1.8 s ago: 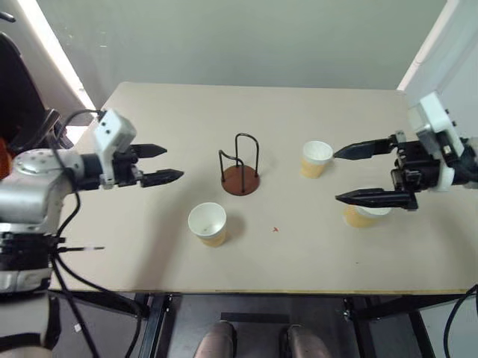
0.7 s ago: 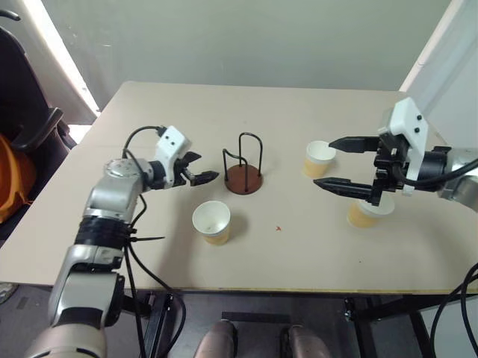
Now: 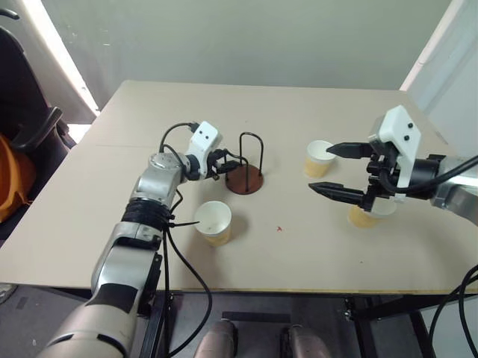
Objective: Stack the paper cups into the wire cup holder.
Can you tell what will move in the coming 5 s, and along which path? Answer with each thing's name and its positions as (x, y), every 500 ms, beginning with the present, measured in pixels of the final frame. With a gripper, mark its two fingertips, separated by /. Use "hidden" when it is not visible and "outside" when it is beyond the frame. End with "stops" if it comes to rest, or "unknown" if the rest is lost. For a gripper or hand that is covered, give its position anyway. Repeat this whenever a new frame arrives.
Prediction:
wire cup holder with wooden base: (243, 167) (270, 177) (279, 202) (288, 227) (286, 227) (285, 226) (283, 225) (281, 225) (278, 225) (274, 225) (274, 225)
yellow and white paper cup: (370, 209) (374, 209) (374, 209) (374, 209) (374, 209) (374, 209) (372, 208) (366, 206) (338, 189) (298, 174) (286, 199)
left gripper: (229, 152)/(240, 163) (260, 160)/(261, 163) (273, 182)/(274, 186) (287, 204)/(288, 209) (279, 180)/(278, 201) (258, 158)/(256, 196) (236, 154)/(235, 197) (231, 153)/(234, 197) (220, 153)/(224, 196) (213, 156)/(217, 199) (214, 159)/(219, 202)
right gripper: (326, 150)/(308, 185) (334, 172)/(326, 214) (342, 189)/(340, 230) (351, 206)/(354, 247) (362, 200)/(364, 239) (373, 196)/(373, 232) (372, 199)/(371, 230) (367, 204)/(363, 225) (349, 189)/(342, 201) (312, 176)/(308, 189) (298, 182)/(307, 202)

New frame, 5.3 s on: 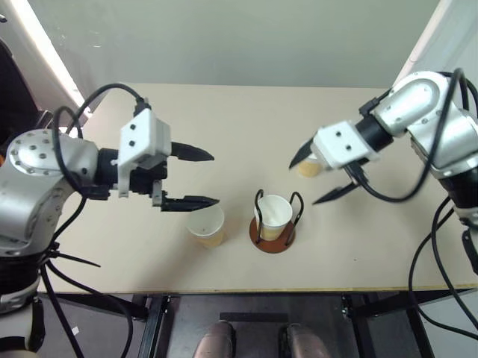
yellow and white paper cup: (311, 157) (311, 157) (312, 157) (304, 143) (288, 133) (283, 162) (278, 191) (271, 207) (273, 210) (274, 213) (280, 214)
yellow and white paper cup: (207, 225) (207, 225) (207, 225) (205, 225) (202, 225) (202, 225) (202, 225) (202, 225) (202, 225) (204, 219) (228, 187)
left gripper: (214, 158)/(220, 201) (205, 142)/(217, 178) (213, 137)/(227, 174) (212, 140)/(224, 178) (212, 148)/(219, 188) (214, 161)/(217, 202) (215, 174)/(215, 216) (215, 183)/(212, 219) (216, 194)/(208, 221) (218, 198)/(212, 211) (242, 167)/(239, 172)
right gripper: (289, 168)/(312, 204) (311, 146)/(315, 169) (312, 154)/(313, 173) (309, 145)/(305, 157) (301, 135)/(294, 151) (295, 164)/(292, 179) (288, 193)/(290, 207) (291, 192)/(302, 215) (303, 183)/(311, 220) (326, 170)/(329, 215) (361, 146)/(362, 191)

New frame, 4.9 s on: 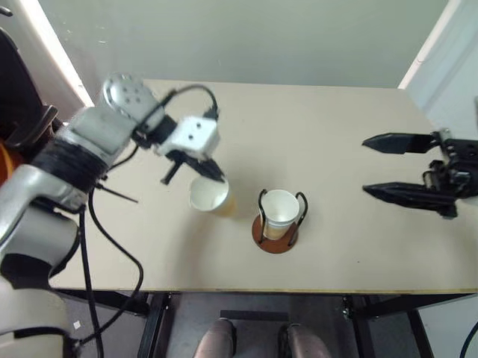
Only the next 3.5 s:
wire cup holder with wooden base: (277, 225) (284, 227) (288, 227) (288, 227) (287, 227) (281, 227) (275, 225) (270, 223)
yellow and white paper cup: (277, 219) (284, 221) (289, 222) (289, 222) (288, 222) (283, 221) (276, 219) (270, 218)
yellow and white paper cup: (279, 213) (285, 215) (291, 216) (291, 216) (290, 216) (285, 216) (278, 215) (272, 213)
yellow and white paper cup: (213, 196) (290, 153) (288, 191) (292, 195) (289, 197) (287, 210) (280, 209) (273, 208)
left gripper: (226, 177)/(223, 182) (305, 125)/(303, 134) (306, 168)/(303, 176) (311, 172)/(308, 180) (308, 172)/(303, 181) (299, 178)/(289, 191) (236, 172)/(236, 191) (173, 166)/(182, 190)
right gripper: (361, 144)/(362, 188) (360, 154)/(363, 202) (362, 160)/(359, 209) (357, 165)/(353, 214) (355, 167)/(350, 216) (352, 165)/(347, 215) (354, 161)/(350, 203) (357, 157)/(353, 192)

